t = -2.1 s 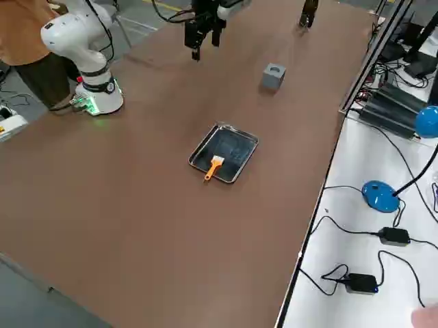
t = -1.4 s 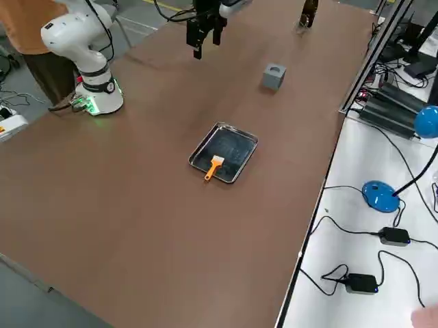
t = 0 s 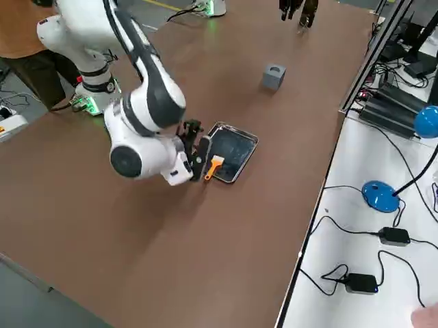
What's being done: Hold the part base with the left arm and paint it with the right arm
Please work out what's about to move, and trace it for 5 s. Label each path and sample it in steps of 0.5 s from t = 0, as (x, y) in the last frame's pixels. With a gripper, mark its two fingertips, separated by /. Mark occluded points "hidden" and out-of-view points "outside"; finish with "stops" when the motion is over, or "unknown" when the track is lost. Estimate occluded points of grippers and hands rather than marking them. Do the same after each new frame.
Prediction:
orange paint brush: (214, 167) (214, 167) (214, 167) (214, 167) (214, 167) (214, 166) (215, 165) (215, 163) (219, 154) (225, 141) (224, 148)
robot's left gripper: (283, 19)/(290, 18) (279, 44)/(279, 44) (278, 54)/(278, 54) (280, 57)/(281, 57) (281, 59)/(281, 59) (278, 61)/(279, 61) stops
robot's right gripper: (194, 155)/(201, 130) (201, 173)/(205, 150) (204, 184)/(209, 165) (205, 182)/(210, 166) (207, 180)/(211, 166) (209, 177)/(212, 168) (211, 173)/(211, 172) (212, 169)/(212, 168) (218, 157)/(218, 156) (227, 136)/(228, 135) (220, 152)/(220, 151)

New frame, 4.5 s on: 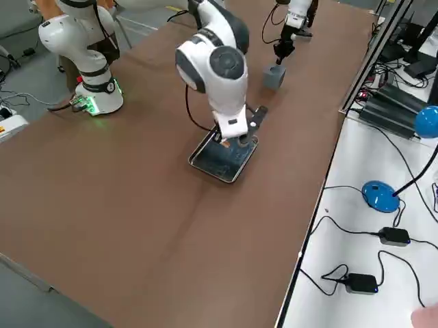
orange paint brush: (225, 141) (224, 148) (222, 154) (225, 151) (234, 136) (234, 135) (231, 137) (226, 145) (218, 158) (237, 131) (248, 115)
robot's right gripper: (227, 136)/(228, 135) (220, 152)/(220, 151) (224, 148)/(225, 147) (230, 144)/(231, 144) (239, 129)/(240, 129) (246, 112)/(246, 112) (235, 131)/(235, 130) (231, 144)/(231, 143) (223, 152)/(223, 151) (239, 126)/(239, 125) (261, 102)/(261, 101)

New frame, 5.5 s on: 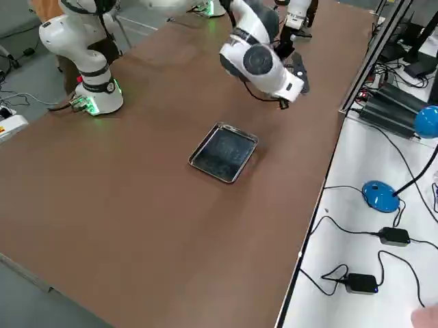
orange paint brush: hidden hidden hidden hidden hidden hidden hidden (259, 82) (262, 83) (267, 85) (278, 85)
robot's right gripper: (284, 98)/(284, 97) (289, 104)/(288, 104) (283, 95)/(282, 95) (279, 92)/(278, 91) (273, 92)/(272, 91) (267, 88)/(266, 87) (261, 83)/(260, 83) (256, 86)/(256, 86) (258, 87)/(258, 87) (265, 89)/(265, 88) (275, 87)/(274, 87)

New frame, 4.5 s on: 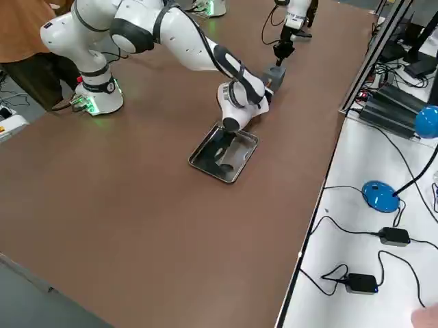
orange paint brush: (267, 85) (278, 85) (283, 88) (261, 110) (239, 132) (221, 150) (218, 157) (214, 163) (212, 168) stops
robot's left gripper: (278, 64)/(279, 64) (278, 64)/(279, 64) (278, 64)/(279, 64) (278, 64)/(279, 64) (278, 64)/(279, 64) (278, 64)/(279, 64) (278, 64)/(279, 64) (278, 64)/(279, 64) (287, 54)/(289, 54) (298, 16)/(307, 17) outside
robot's right gripper: (265, 89)/(265, 88) (275, 87)/(274, 87) (287, 87)/(287, 86) (273, 101)/(273, 100) (236, 135)/(236, 133) (216, 155)/(216, 154) (208, 169)/(209, 168) (207, 173)/(207, 172) (206, 176)/(207, 173) (205, 180)/(209, 171) (198, 190)/(208, 169)

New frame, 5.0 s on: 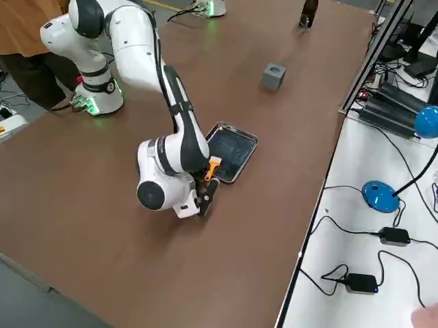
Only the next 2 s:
robot's right gripper: (198, 190)/(208, 169) (188, 181)/(201, 157) (190, 146)/(206, 122) (195, 74)/(214, 57) (189, 45)/(210, 31)

